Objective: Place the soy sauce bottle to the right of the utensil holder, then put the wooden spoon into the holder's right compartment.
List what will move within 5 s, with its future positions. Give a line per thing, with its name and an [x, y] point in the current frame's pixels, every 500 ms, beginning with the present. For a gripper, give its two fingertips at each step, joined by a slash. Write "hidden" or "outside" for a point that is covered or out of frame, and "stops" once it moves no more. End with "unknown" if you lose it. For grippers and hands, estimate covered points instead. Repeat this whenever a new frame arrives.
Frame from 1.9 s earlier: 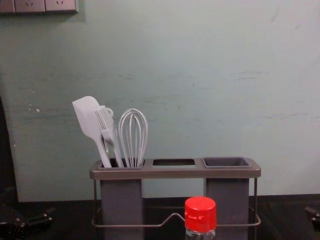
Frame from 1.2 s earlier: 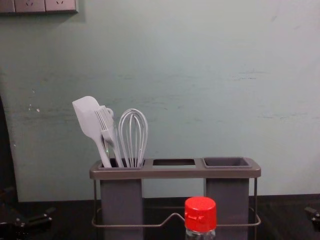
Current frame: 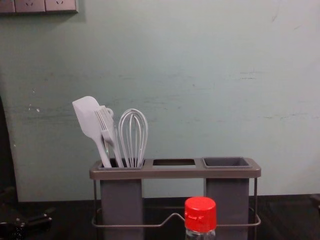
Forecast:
soy sauce bottle with red cap: [201, 223] [201, 223] [201, 223] [201, 223] [201, 223] [201, 223] [201, 223] [203, 221] [236, 219] [277, 218] [318, 216]
robot's right gripper: [315, 200]/outside outside outside [275, 224]/[285, 188] outside/[230, 204] [178, 231]/[201, 198] [178, 230]/[201, 199] [183, 221]/[196, 204] [188, 209]/[197, 197] [239, 150]/[247, 141] outside

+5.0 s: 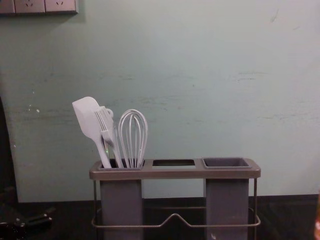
soy sauce bottle with red cap: [318, 216] [312, 204] [302, 197] [292, 197] [291, 200] [290, 202] stops
robot's right gripper: outside outside [289, 152]/[299, 145] [277, 156]/[287, 150] [277, 161]/[288, 154] [278, 163]/[288, 157] [276, 164]/[287, 159] [275, 165]/[286, 160] [271, 169]/[289, 160] [268, 170]/[293, 157] [284, 143]/[312, 130]

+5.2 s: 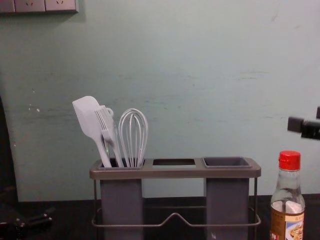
robot's right gripper: [290, 124]/[318, 112] [267, 111]/[288, 98] [195, 227]/[222, 197] outside outside outside outside outside outside [188, 206]/[212, 178] [208, 66]/[236, 54]

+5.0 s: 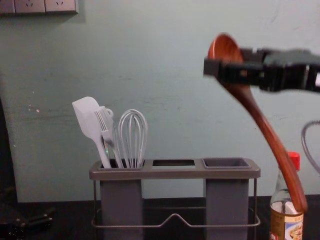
wooden spoon: [254, 111] [230, 92] [210, 80] [207, 97] [210, 110] [214, 123] [219, 138] [223, 150] [221, 156] [214, 161] [212, 160]
robot's right gripper: [208, 66]/[236, 54] [192, 31]/[223, 22] [176, 48]/[206, 38] [174, 62]/[203, 51] [178, 76]/[206, 65] [191, 90]/[219, 77] [203, 110]/[229, 97] [205, 121]/[231, 108] [203, 125]/[230, 111] [201, 126]/[233, 110] [202, 119]/[233, 103]

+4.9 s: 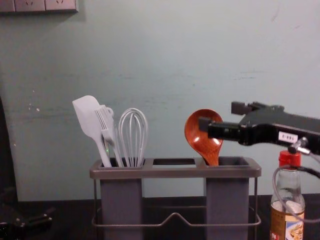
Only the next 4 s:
robot's right gripper: [201, 124]/[233, 108] [219, 92]/[253, 75] [291, 93]/outside outside outside [311, 206]/outside stops

